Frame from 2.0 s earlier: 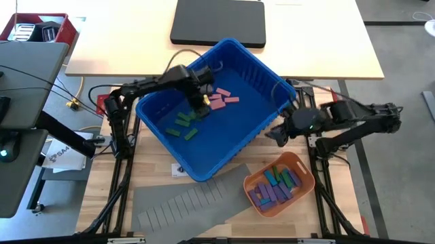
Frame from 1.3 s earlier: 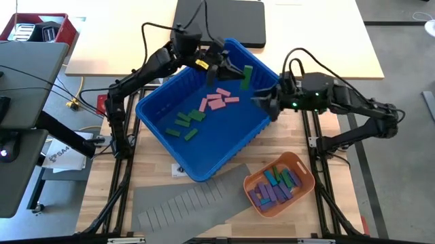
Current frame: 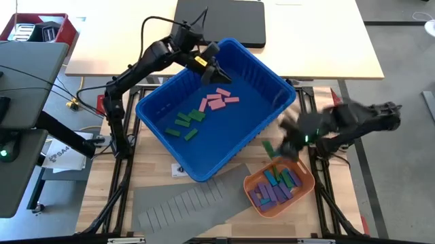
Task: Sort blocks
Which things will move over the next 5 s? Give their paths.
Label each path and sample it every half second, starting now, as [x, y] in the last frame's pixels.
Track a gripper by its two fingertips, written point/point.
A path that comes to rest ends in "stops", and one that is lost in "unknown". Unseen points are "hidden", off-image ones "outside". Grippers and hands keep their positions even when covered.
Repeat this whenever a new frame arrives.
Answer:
green block: [269, 149] [281, 183] [283, 188] [287, 190] stops
green block: [191, 134] [191, 134] [191, 134] [191, 134] [191, 134] [191, 134] [191, 134] [197, 127] [213, 108] [234, 83] [240, 80]
robot's left gripper: [231, 79]/[231, 82] [229, 82]/[229, 85] [228, 83]/[229, 87] [215, 96]/[217, 101] [192, 128]/[197, 133] [188, 127]/[194, 133] [190, 130]/[195, 135] [194, 129]/[196, 131] [224, 95]/[225, 98] [237, 70]/[237, 72] [242, 77]/[241, 79]
robot's right gripper: [271, 154]/[271, 153] [287, 192]/[289, 191] [288, 190]/[291, 189] [283, 181]/[286, 180] [273, 146]/[275, 144] [271, 139]/[274, 136] [271, 137]/[273, 135] [267, 133]/[269, 132] [253, 117]/[254, 115] [236, 92]/[238, 84] [231, 88]/[234, 82]

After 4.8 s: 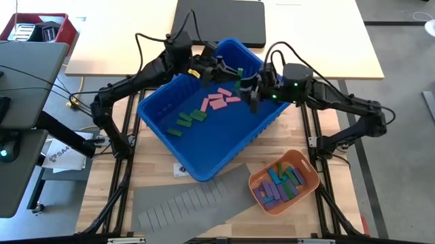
green block: [239, 79] [242, 82] [274, 157] [278, 176] [274, 179] [269, 179] stops
green block: [184, 123] [184, 123] [184, 123] [184, 123] [184, 123] [184, 123] [184, 123] [186, 124] [190, 128] [193, 131] [192, 132]
robot's left gripper: [241, 76]/[240, 77] [240, 78]/[239, 82] [227, 78]/[227, 84] [223, 84]/[224, 90] [200, 111]/[202, 118] [199, 118]/[202, 126] [187, 119]/[191, 129] [178, 124]/[182, 132] [192, 129]/[194, 136] [196, 128]/[197, 135] [195, 129]/[196, 136]
robot's right gripper: [231, 89]/[235, 81] [235, 90]/[237, 87] [273, 164]/[274, 162] [282, 187]/[285, 185] [283, 186]/[288, 184] [283, 187]/[286, 185] [286, 153]/[290, 151] [291, 149]/[295, 146] stops

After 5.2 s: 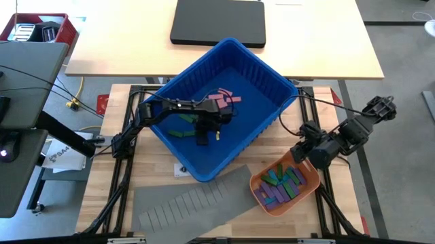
green block: [191, 133] [213, 117] [243, 89] [244, 91] [247, 98] [261, 131] [275, 181] [280, 186] [281, 189] stops
robot's left gripper: [197, 131]/[197, 135] [217, 109]/[218, 113] [244, 80]/[243, 82] [247, 83]/[246, 85] [247, 84]/[246, 86] [235, 80]/[235, 85] [217, 89]/[218, 96] [206, 94]/[208, 102] [203, 104]/[205, 112] [201, 106]/[203, 114] [202, 113]/[203, 122]
robot's right gripper: [291, 149]/[295, 146] [286, 129]/[289, 126] [263, 102]/[268, 94] [242, 104]/[246, 93] [238, 98]/[241, 93] [262, 140]/[263, 137] [277, 195]/[279, 193] [282, 192]/[287, 190] [284, 194]/[289, 191] [289, 164]/[295, 160] [294, 160]/[300, 155]

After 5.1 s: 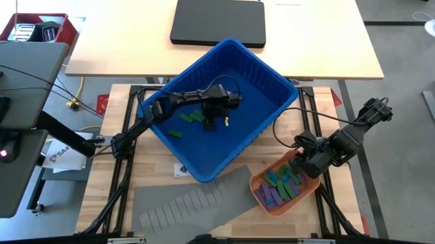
green block: [200, 114] [210, 121] hidden hidden hidden [248, 91] [252, 91] [255, 100] [267, 135] [280, 170] [286, 180]
robot's left gripper: [202, 113]/[203, 122] [211, 120]/[211, 127] [221, 121]/[221, 128] [219, 124]/[218, 130] [228, 117]/[228, 121] [250, 90]/[249, 94] [254, 91]/[253, 94] [255, 92]/[253, 95] [245, 89]/[244, 95] [224, 90]/[226, 97] [201, 104]/[202, 112]
robot's right gripper: [294, 159]/[301, 155] [296, 155]/[302, 151] [296, 151]/[302, 147] [295, 151]/[302, 147] [289, 144]/[294, 141] [280, 92]/[284, 86] [255, 89]/[260, 78] [249, 91]/[251, 83] [263, 106]/[263, 102] [277, 178]/[279, 176] [285, 184]/[288, 182]

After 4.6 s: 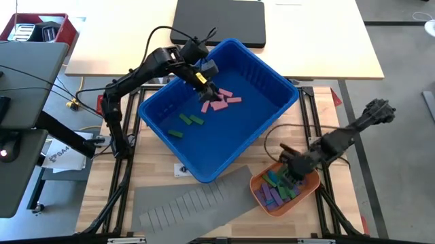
green block: [283, 177] [287, 180] [291, 184] [294, 187] stops
green block: [196, 119] [196, 119] [196, 119] [196, 119] [196, 120] hidden [224, 96] [234, 85] [237, 86] [242, 87] [261, 126]
robot's left gripper: [220, 91]/[222, 99] [199, 108]/[201, 116] [190, 117]/[191, 125] [196, 117]/[193, 126] [201, 118]/[198, 126] [200, 123]/[199, 127] [231, 96]/[231, 99] [238, 74]/[236, 77] [242, 75]/[240, 78] [244, 80]/[242, 84] [236, 75]/[234, 80]
robot's right gripper: [279, 184]/[281, 182] [286, 183]/[289, 181] [284, 184]/[289, 181] [284, 163]/[289, 159] [288, 156]/[293, 153] [277, 151]/[282, 148] [258, 111]/[261, 108] [244, 96]/[248, 87] [232, 96]/[236, 86] [232, 88]/[234, 85] [256, 116]/[257, 113]

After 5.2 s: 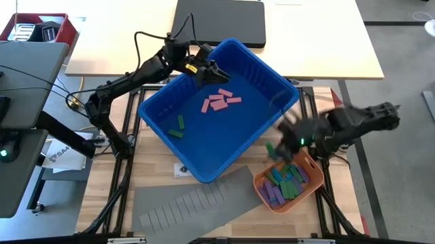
green block: [272, 152] [286, 176] [295, 176] stops
robot's left gripper: [231, 77]/[230, 80] [223, 86]/[222, 89] [198, 107]/[198, 113] [186, 120]/[189, 124] [178, 125]/[186, 127] [178, 122]/[185, 125] [185, 124]/[187, 124] [190, 119]/[191, 120] [192, 109]/[191, 118] [191, 113]/[189, 118] [202, 107]/[202, 109]
robot's right gripper: [267, 153]/[269, 151] [283, 189]/[287, 187] [292, 183]/[298, 181] [290, 176]/[297, 175] [293, 148]/[301, 147] [293, 147]/[300, 145] [291, 148]/[298, 146] [291, 148]/[297, 146] [290, 146]/[297, 144] [288, 147]/[295, 146] [274, 139]/[279, 136]

